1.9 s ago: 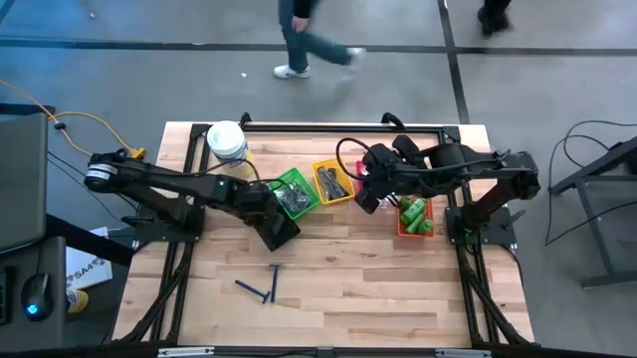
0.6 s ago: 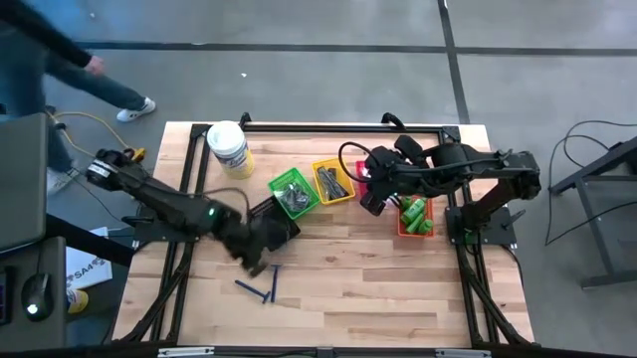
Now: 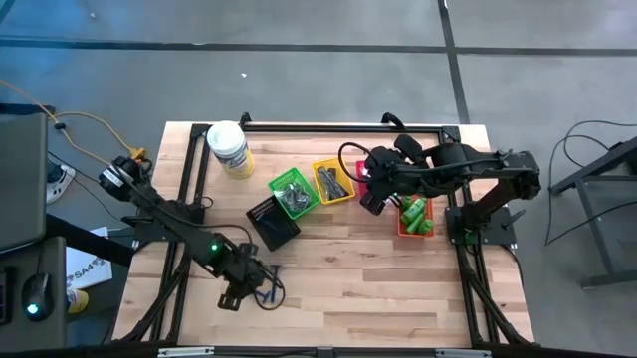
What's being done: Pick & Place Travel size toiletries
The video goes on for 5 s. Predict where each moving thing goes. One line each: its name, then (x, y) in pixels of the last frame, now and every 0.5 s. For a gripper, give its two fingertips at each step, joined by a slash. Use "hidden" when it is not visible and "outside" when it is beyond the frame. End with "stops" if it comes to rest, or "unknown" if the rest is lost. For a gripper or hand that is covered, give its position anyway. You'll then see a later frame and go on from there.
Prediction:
blue disposable razor: (253, 290) hidden hidden hidden hidden hidden hidden hidden (270, 220) (271, 225) hidden
robot's left gripper: (252, 279)/(248, 294) (260, 282)/(252, 298) (260, 288)/(255, 297) (256, 294)/(255, 295) (250, 293)/(249, 295) (265, 256)/(265, 258) (281, 221)/(281, 223) (274, 219)/(274, 221) (280, 216)/(278, 223) (270, 229)/(272, 240) (276, 266)/(286, 271)
robot's right gripper: (365, 175)/(372, 164) (365, 175)/(373, 165) (365, 176)/(373, 165) (365, 176)/(373, 165) (366, 178)/(372, 167) (368, 174)/(374, 163) (379, 160)/(387, 149) (379, 158)/(387, 148) (378, 158)/(387, 148) (378, 162)/(386, 153) (378, 165)/(385, 154)

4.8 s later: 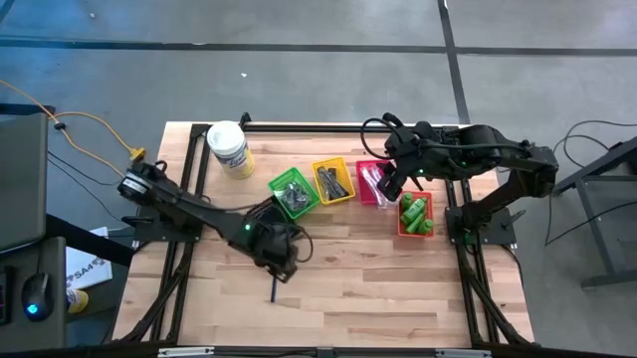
blue disposable razor: (275, 281) (275, 281) (275, 281) (275, 281) (275, 282) (277, 283) (276, 283) hidden hidden (278, 228) (277, 229)
robot's left gripper: (270, 258)/(278, 265) (273, 273)/(284, 277) (272, 279)/(282, 282) (272, 282)/(278, 284) (272, 281)/(282, 285) (273, 285)/(281, 288) (273, 287)/(275, 288) (266, 254)/(268, 254) (272, 220)/(272, 221) (271, 216)/(270, 221) (269, 210)/(269, 218)

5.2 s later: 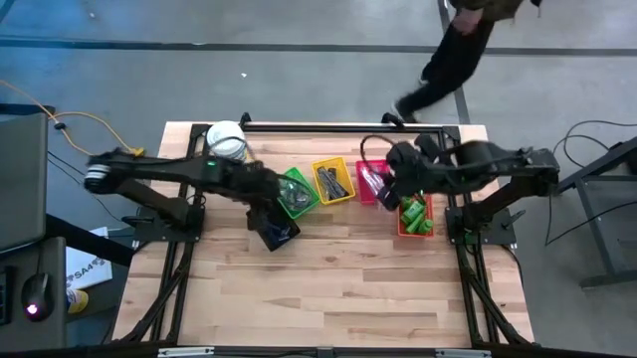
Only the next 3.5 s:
robot's left gripper: (273, 198)/(273, 206) (242, 185)/(245, 192) (225, 174)/(228, 180) (239, 179)/(243, 184) (236, 175)/(241, 179) stops
robot's right gripper: (380, 170)/(388, 160) (361, 199)/(367, 191) (374, 198)/(375, 194) (386, 191)/(385, 188) (380, 189)/(380, 187) (380, 186)/(380, 185) (382, 180)/(382, 178) (382, 180)/(382, 178)

